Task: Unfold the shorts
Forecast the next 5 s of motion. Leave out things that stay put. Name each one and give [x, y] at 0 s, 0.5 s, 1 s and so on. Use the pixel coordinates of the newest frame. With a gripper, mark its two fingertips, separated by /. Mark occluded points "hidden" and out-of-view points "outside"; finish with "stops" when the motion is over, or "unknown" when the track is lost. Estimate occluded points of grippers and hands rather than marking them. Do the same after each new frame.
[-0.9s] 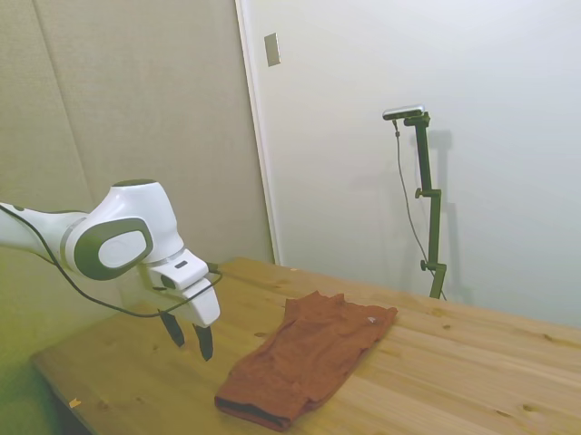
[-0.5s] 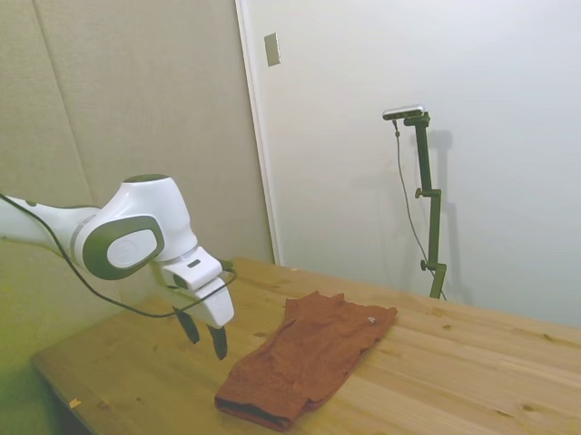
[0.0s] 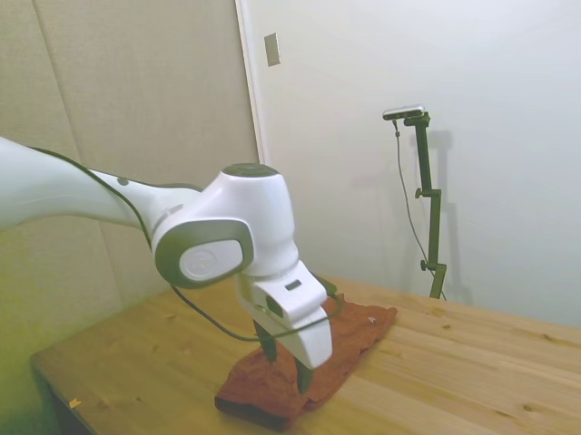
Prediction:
rust-brown shorts: [303, 357] [303, 357] [303, 357] [303, 357] [303, 357] [302, 357] [301, 356] [298, 356] [291, 353] [283, 352] [282, 354]
gripper: [302, 388]/[273, 359] [323, 423]/[294, 382] [312, 422]/[284, 380] [305, 420]/[276, 380] [302, 419]/[274, 382] [295, 412]/[281, 393] [290, 402]/[287, 397] [272, 353]/[272, 353] [232, 320]/[232, 320] [200, 315]/[200, 315] [209, 319]/[199, 314]

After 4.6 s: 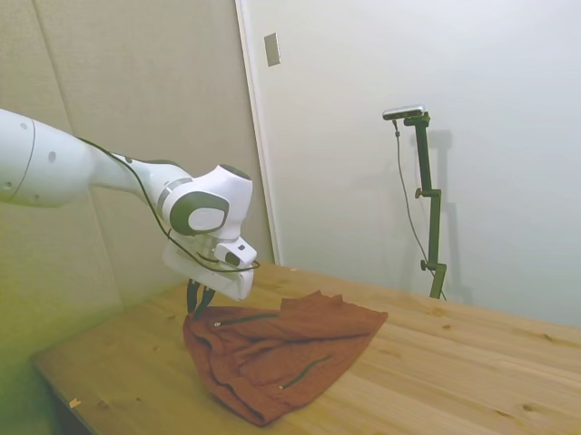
gripper: [194, 316]/[194, 315] [234, 314]/[221, 307] [349, 316]/[325, 297] [361, 336]/[345, 314] [365, 341]/[350, 320] [361, 337]/[352, 325] [358, 332]/[356, 330] [329, 293]/[329, 293] [297, 265]/[297, 265] [273, 258]/[273, 258] [262, 263]/[262, 263]

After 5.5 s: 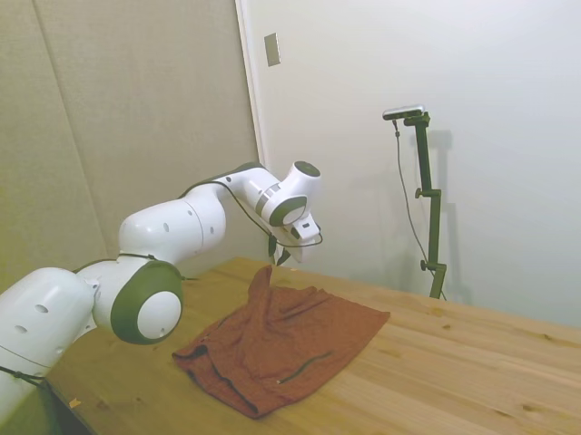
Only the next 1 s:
gripper: [279, 264]/[273, 257] [309, 262]/[295, 253] [307, 270]/[283, 260]

